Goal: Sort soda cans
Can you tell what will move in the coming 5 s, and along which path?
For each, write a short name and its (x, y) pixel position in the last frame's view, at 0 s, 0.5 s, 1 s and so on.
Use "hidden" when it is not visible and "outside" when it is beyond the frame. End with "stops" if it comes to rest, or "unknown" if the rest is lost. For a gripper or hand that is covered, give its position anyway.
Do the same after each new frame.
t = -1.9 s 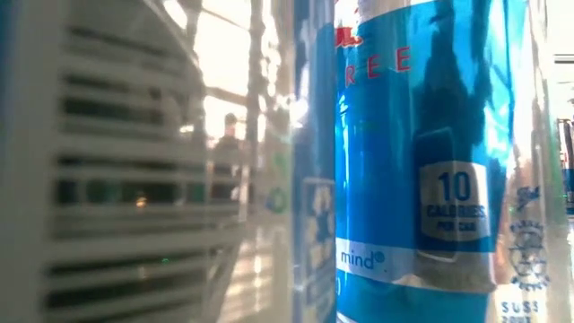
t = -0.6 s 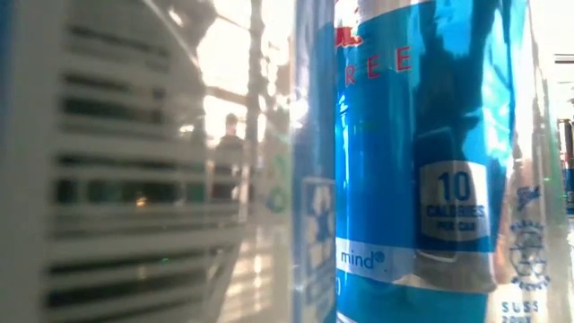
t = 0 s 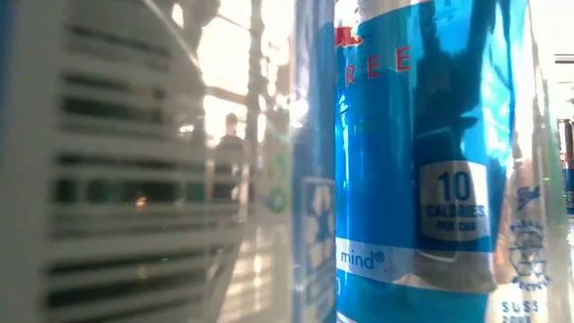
blue sugar-free Red Bull can: (443, 161) (443, 161) (445, 161) (449, 161) (453, 160) stops

